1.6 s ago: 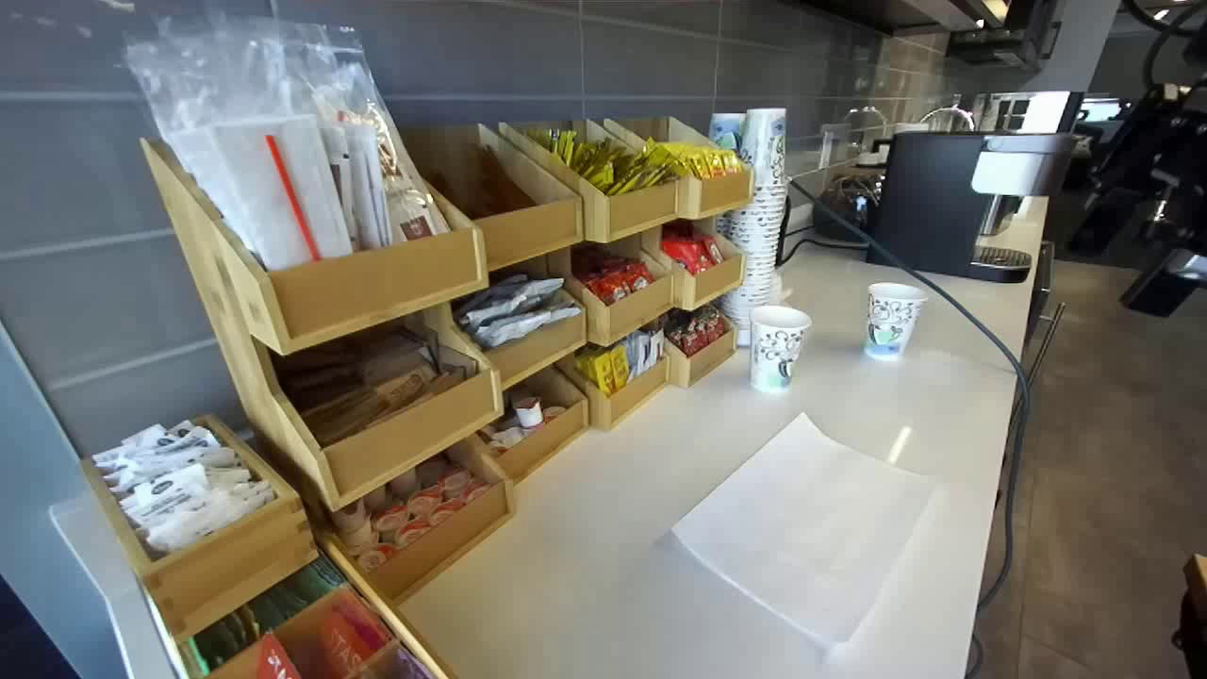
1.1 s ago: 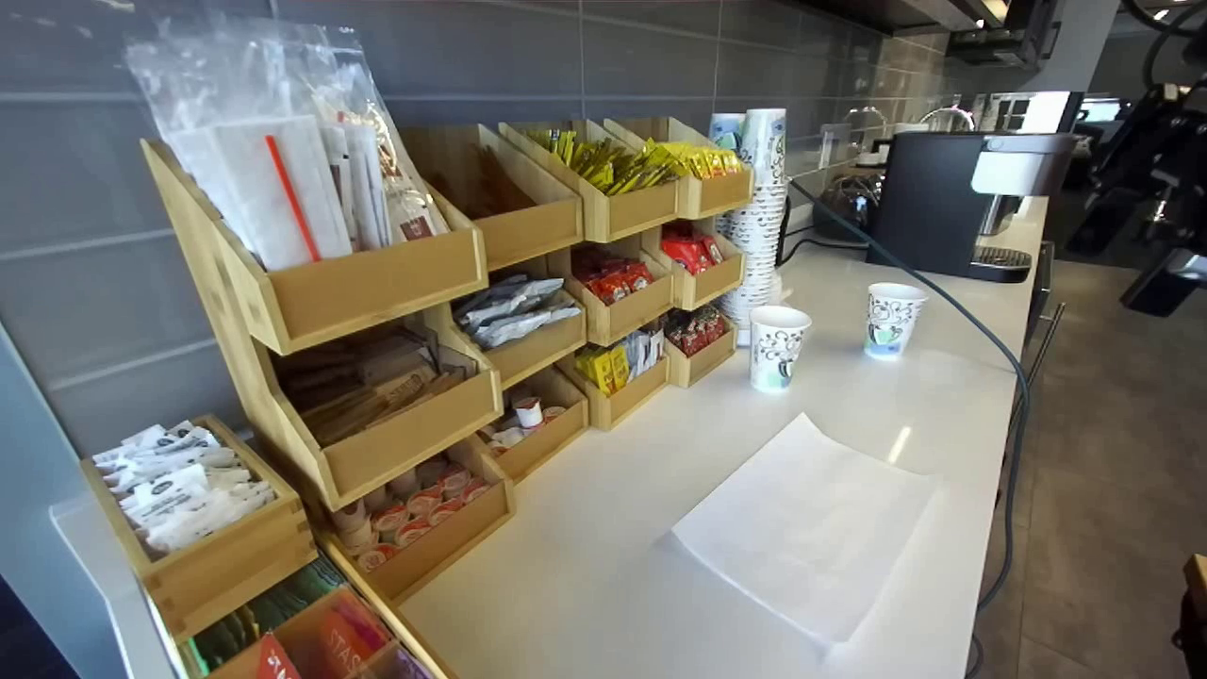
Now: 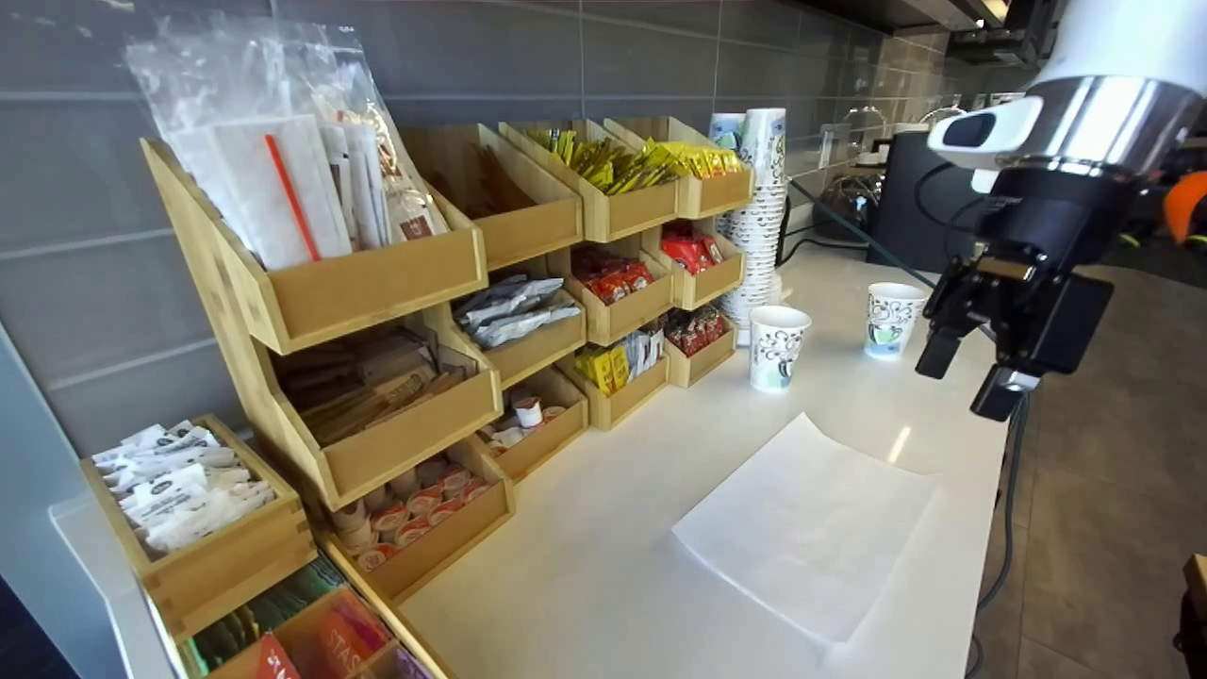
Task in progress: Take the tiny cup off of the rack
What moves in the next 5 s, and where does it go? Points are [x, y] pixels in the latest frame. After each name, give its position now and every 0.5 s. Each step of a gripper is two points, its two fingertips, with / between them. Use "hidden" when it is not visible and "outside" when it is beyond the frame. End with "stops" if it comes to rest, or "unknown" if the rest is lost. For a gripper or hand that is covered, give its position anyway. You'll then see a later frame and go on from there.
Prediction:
gripper: [932, 372]/[985, 410] [837, 425]/[890, 469] [822, 426]/[873, 470] [822, 426]/[873, 470] [756, 413]/[796, 470] [667, 389]/[673, 444] [609, 386]/[593, 430] [580, 385]/[557, 426] [557, 394]/[529, 434] [546, 397]/[516, 430] [545, 394]/[516, 421]

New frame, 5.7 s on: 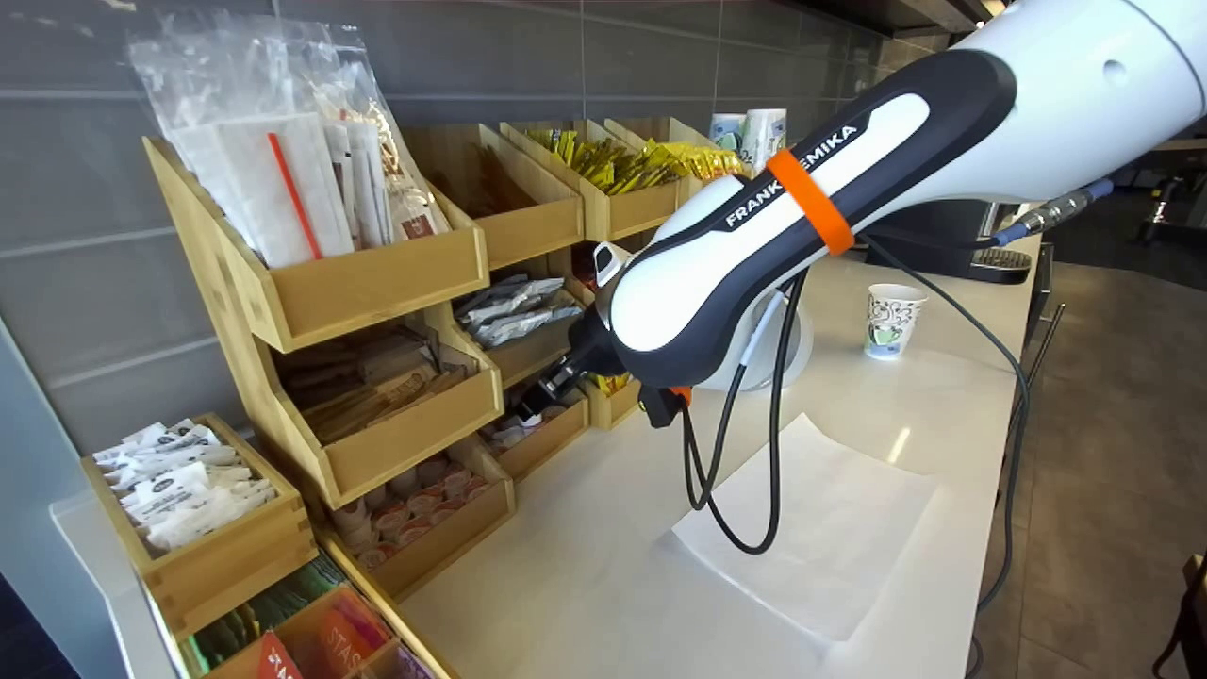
gripper: [540, 397]/[520, 414] [534, 401]/[526, 407] [531, 403]/[530, 404] [531, 402]/[528, 405] [529, 402]/[504, 422] [533, 397]/[497, 426] [521, 406]/[492, 430] [509, 415]/[500, 423] [506, 418]/[506, 418] [507, 416]/[506, 418] [518, 408]/[495, 427]

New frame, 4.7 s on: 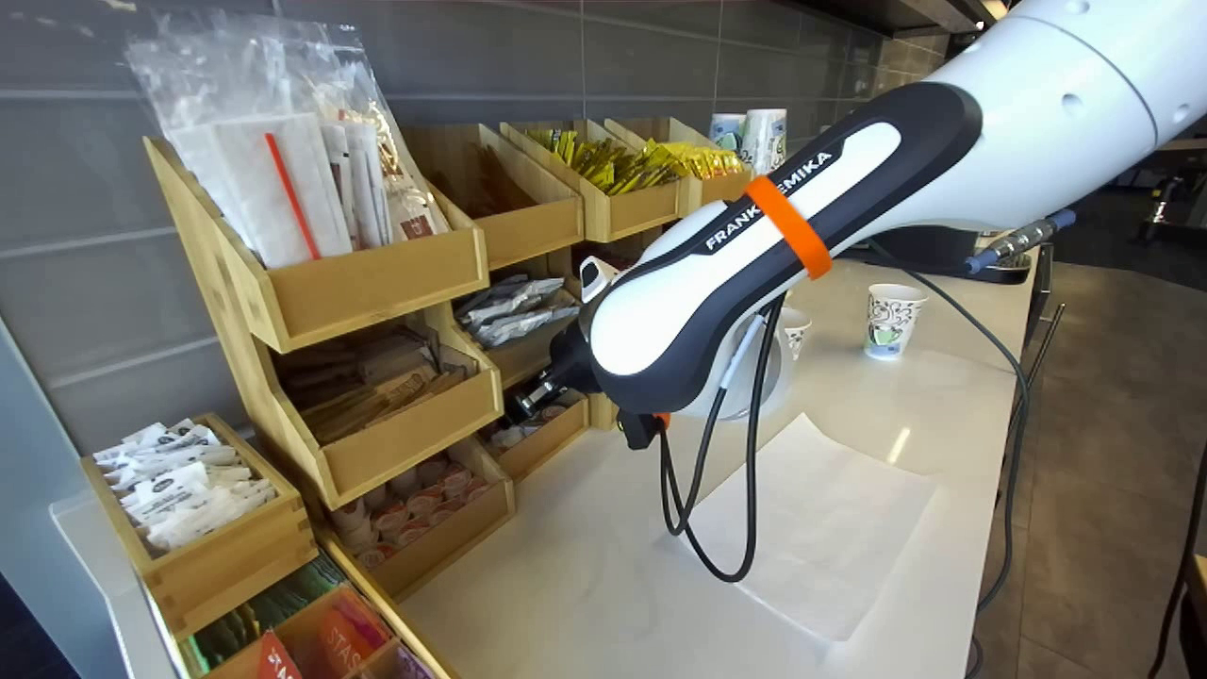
tiny white creamer cup with red lid: [511, 419] [511, 419] [510, 419] [509, 420] [507, 421] [507, 421] [507, 421] [504, 419] [502, 414] [513, 404] [531, 400]
gripper: [512, 413]/[501, 422] [519, 408]/[493, 428] [504, 417]/[495, 424] [504, 417]/[494, 425] [504, 417]/[495, 425] [513, 412]/[496, 426] [513, 415]/[503, 423] [507, 416]/[506, 417] [508, 415]/[507, 416] [524, 404]/[524, 404] [545, 398]/[544, 398]

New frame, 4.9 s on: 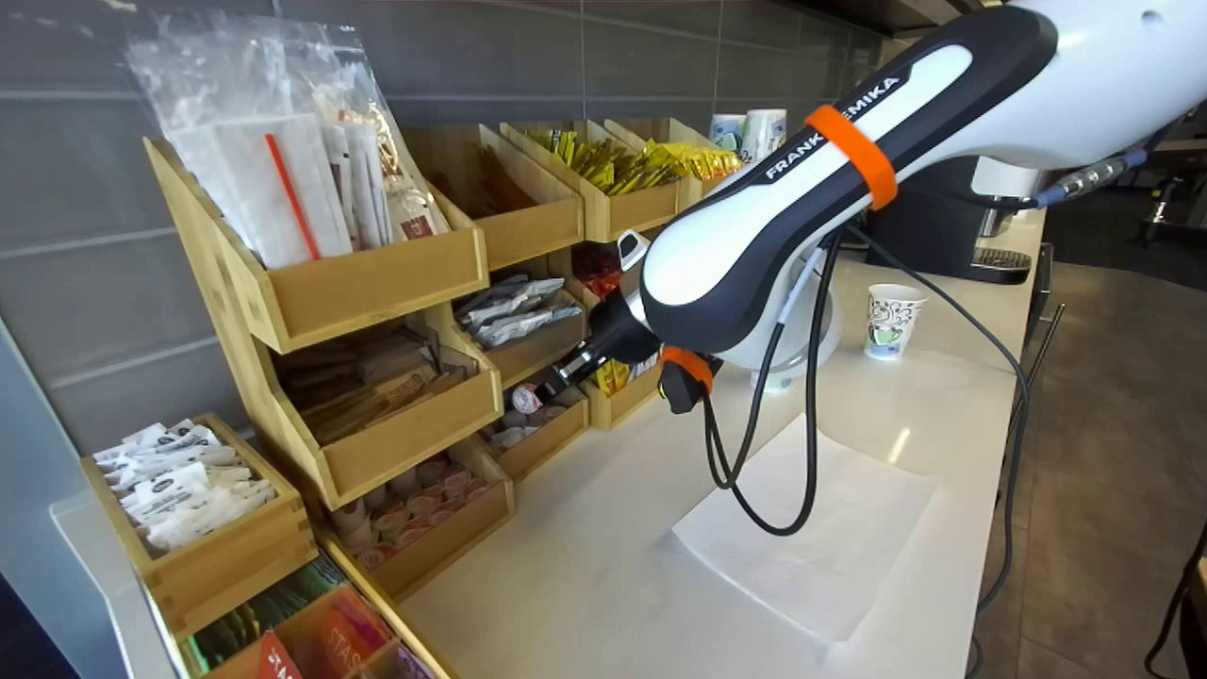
tiny white creamer cup with red lid: [526, 398] [560, 410] [586, 428] [616, 446] [646, 464] [669, 474] [678, 471] stops
gripper: [541, 396]/[541, 397] [573, 408]/[573, 409] [603, 425]/[603, 425] [649, 455]/[649, 455] [668, 469]/[668, 469] [686, 471]/[685, 471] [697, 457]/[683, 456] [718, 426]/[694, 432] [745, 373]/[731, 397] [759, 327]/[748, 357] [760, 328]/[750, 359]

